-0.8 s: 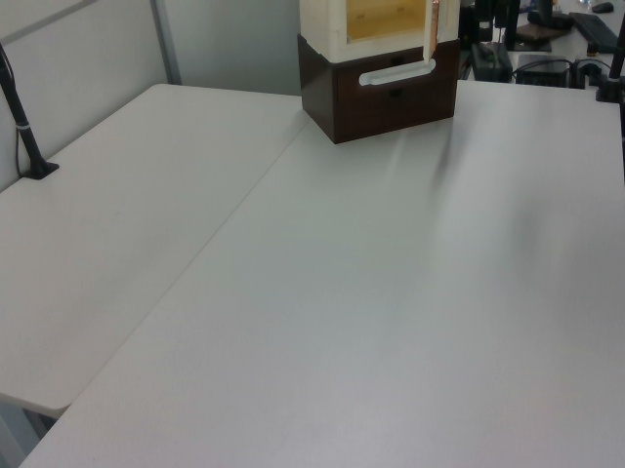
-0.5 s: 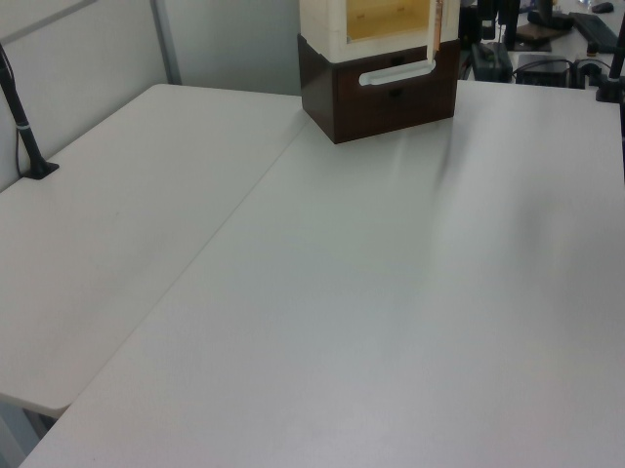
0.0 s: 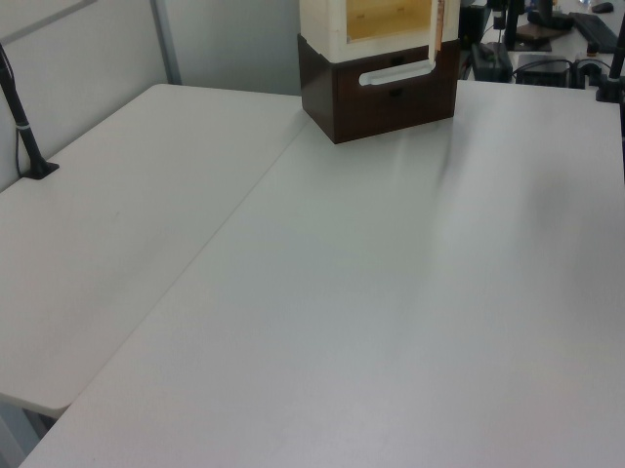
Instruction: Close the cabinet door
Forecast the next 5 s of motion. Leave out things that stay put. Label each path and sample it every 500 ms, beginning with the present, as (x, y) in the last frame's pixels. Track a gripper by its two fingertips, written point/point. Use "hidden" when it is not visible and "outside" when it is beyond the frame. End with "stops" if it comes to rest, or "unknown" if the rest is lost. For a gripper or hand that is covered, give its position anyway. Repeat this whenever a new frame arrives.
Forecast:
cream cabinet door with wooden handle: (438, 21) (440, 21) (441, 21) (433, 22) (407, 22) (395, 19) stops
gripper: (519, 11)/(501, 26) (526, 6)/(507, 22) outside/(492, 8) (455, 18)/(454, 19) (407, 28)/(405, 29) (381, 27)/(378, 27) (365, 21)/(361, 21) (360, 19)/(357, 19) (359, 21)/(356, 21) (376, 7)/(373, 8) (377, 7)/(374, 8)

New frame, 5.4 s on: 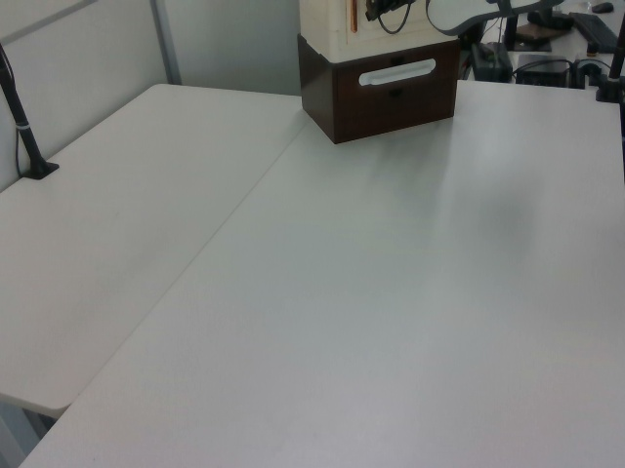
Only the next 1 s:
gripper: (370, 13)/(367, 14) (368, 49)/(362, 50) (411, 74)/(401, 80)

